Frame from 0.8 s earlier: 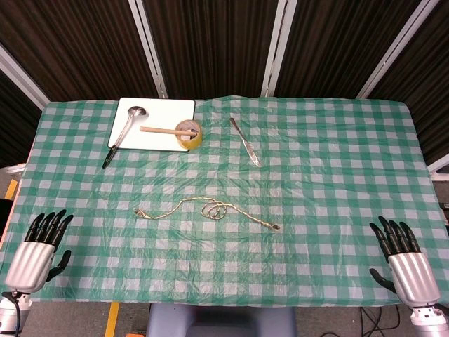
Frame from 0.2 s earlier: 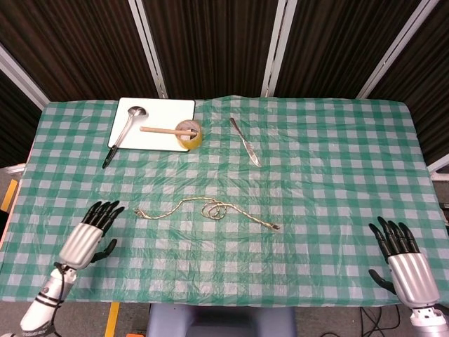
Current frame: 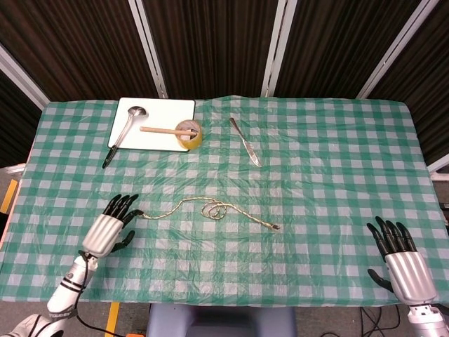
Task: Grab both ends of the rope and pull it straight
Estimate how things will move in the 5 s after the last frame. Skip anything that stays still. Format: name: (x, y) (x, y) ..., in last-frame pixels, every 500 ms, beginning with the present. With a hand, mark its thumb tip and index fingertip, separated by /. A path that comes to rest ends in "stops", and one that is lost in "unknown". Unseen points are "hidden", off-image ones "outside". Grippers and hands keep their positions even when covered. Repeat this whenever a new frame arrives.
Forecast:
left robot hand: (133, 231)/(143, 213) (147, 223)/(154, 212) (145, 220)/(149, 214) (144, 218)/(146, 215) (142, 219)/(144, 216) (139, 221)/(141, 218) (135, 221)/(137, 217) (135, 220)/(137, 217) (134, 220)/(136, 216) (133, 219)/(135, 216) (125, 214)/(126, 210)
right robot hand: (368, 269)/(368, 224) (370, 267)/(370, 221) (370, 267)/(369, 221) (370, 267)/(369, 221) (356, 262)/(352, 219) (314, 245)/(307, 216) (273, 228)/(268, 216) (268, 226)/(264, 219) (268, 225)/(265, 221) (269, 225)/(267, 221) (290, 220)/(288, 215)

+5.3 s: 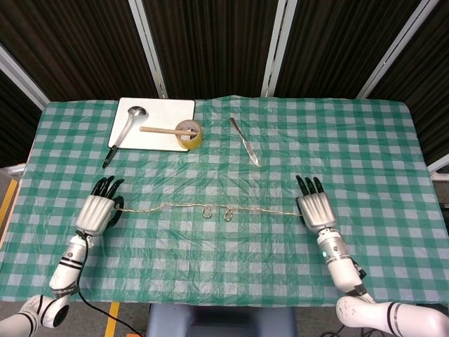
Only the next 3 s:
beige twisted rope: (210, 209) (218, 216) (231, 219) (235, 218) (236, 221) stops
left robot hand: (119, 211)/(121, 207) (103, 210)/(105, 206) (102, 213)/(104, 209) (105, 214)/(107, 210) (110, 217)/(113, 213) (109, 219)/(112, 198) (85, 239)/(87, 204)
right robot hand: (303, 217)/(300, 212) (335, 219)/(333, 214) (361, 220)/(360, 216) (364, 223)/(363, 218) (362, 223)/(359, 213) (366, 226)/(362, 197) (377, 243)/(380, 202)

